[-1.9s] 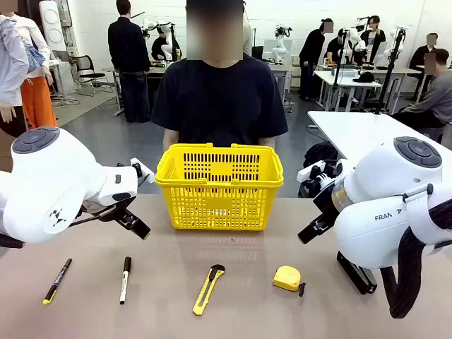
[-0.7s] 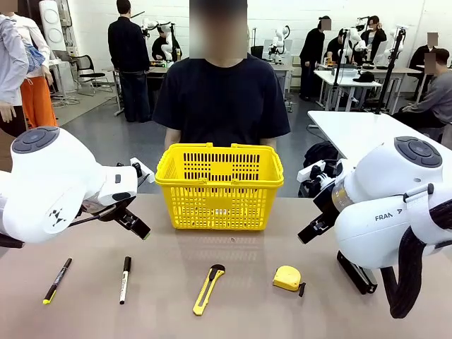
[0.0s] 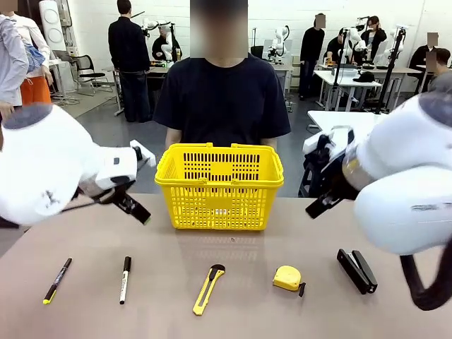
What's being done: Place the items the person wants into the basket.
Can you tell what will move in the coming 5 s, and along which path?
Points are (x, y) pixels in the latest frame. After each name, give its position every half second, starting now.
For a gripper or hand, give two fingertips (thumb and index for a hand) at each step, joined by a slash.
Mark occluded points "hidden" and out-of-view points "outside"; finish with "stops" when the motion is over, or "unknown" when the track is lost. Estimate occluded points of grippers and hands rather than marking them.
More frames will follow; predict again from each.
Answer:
hand on the left: outside outside outside outside outside outside outside outside outside (159, 65)/(151, 57) (132, 128)/(124, 135)
robot's left gripper: (146, 221)/(123, 204) (126, 149)/(100, 131) (117, 117)/(90, 95) (118, 119)/(91, 97) (103, 105)/(86, 96) (7, 72)/(9, 80) outside outside outside stops
robot's right gripper: (335, 196)/(310, 213) (369, 131)/(334, 155) (370, 119)/(335, 144) (370, 117)/(335, 143) (373, 107)/(348, 123) (435, 112)/(425, 108) outside outside outside stops

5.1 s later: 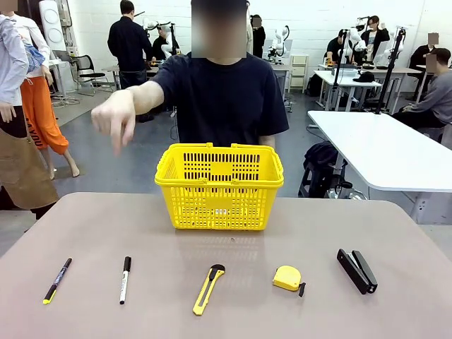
hand on the left: (126, 143)/(117, 155) (133, 175)/(126, 201) (119, 175)/(114, 202) (122, 173)/(118, 200) (125, 170)/(122, 196) (129, 165)/(126, 190) (133, 160)/(130, 183) (137, 155)/(131, 179) (137, 154)/(130, 178) (139, 156)/(131, 178) (140, 157)/(133, 172)
robot's left gripper: outside outside outside outside (37, 155)/outside (80, 199)/(37, 195) (99, 220)/(59, 220) (100, 219)/(60, 219) (100, 220)/(60, 220) (127, 251)/(88, 248) (139, 278)/(102, 276)

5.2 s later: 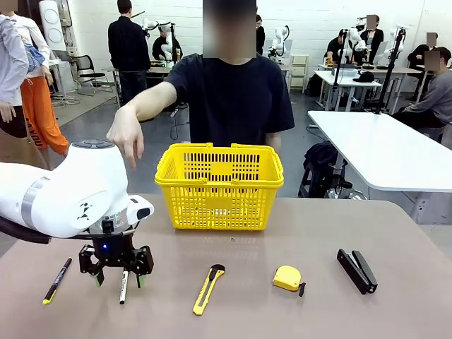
white marker with black cap: (125, 280) (125, 280) (125, 280) (127, 280) (125, 279) (110, 256) (87, 212) (90, 201) (90, 201) (98, 194) (122, 178)
robot's left gripper: (140, 284)/(102, 282) (140, 287)/(106, 286) (126, 292)/(121, 292) (129, 289)/(122, 289) (128, 289)/(123, 289) (110, 275)/(105, 275) (87, 216)/(82, 215) (86, 209)/(81, 208) (86, 209)/(81, 208) (86, 209)/(81, 208) (127, 173)/(124, 171)

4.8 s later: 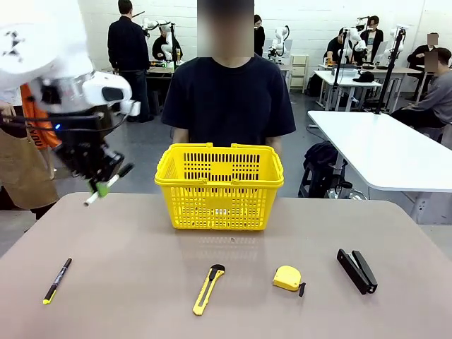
white marker with black cap: (109, 184) (141, 170) (172, 157) (191, 149) (194, 150) (203, 155) (208, 168) (210, 184) (211, 195) (211, 211) (211, 212)
robot's left gripper: (101, 195)/(96, 194) (156, 156)/(154, 154) (173, 151)/(173, 148) (178, 152)/(178, 149) (178, 152)/(179, 149) (193, 154)/(194, 152) (196, 170)/(196, 168) (200, 186)/(200, 184) (198, 194)/(200, 186) (198, 193)/(201, 181) (198, 193)/(201, 181)

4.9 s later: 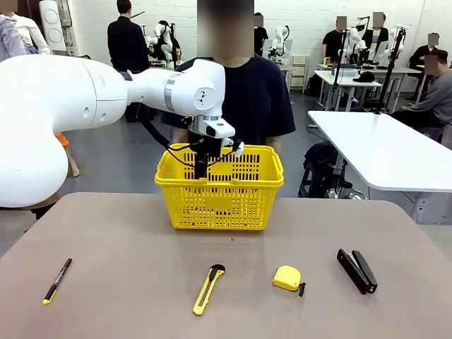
robot's left gripper: (198, 193)/(201, 182) (198, 188)/(200, 176) (161, 138)/(165, 127) (80, 160)/(85, 145) (60, 173)/(65, 156) (62, 174)/(67, 156) (62, 173)/(67, 155) outside outside outside outside

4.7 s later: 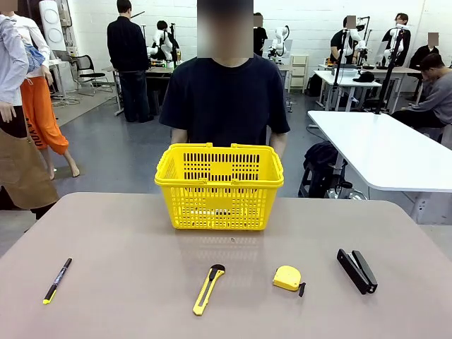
hand on the right: outside outside outside (361, 165)/(368, 186) (354, 165)/(365, 186) (347, 165)/(362, 187) (342, 163)/(354, 185) (336, 161)/(352, 183) (336, 168)/(351, 182) (325, 176)/(333, 183) (318, 181)/(323, 184)
robot's right gripper: outside outside outside outside outside outside (430, 191)/(400, 190) (420, 205)/(391, 205) (419, 207)/(390, 208) (401, 225)/(372, 228) (379, 257)/(350, 262)

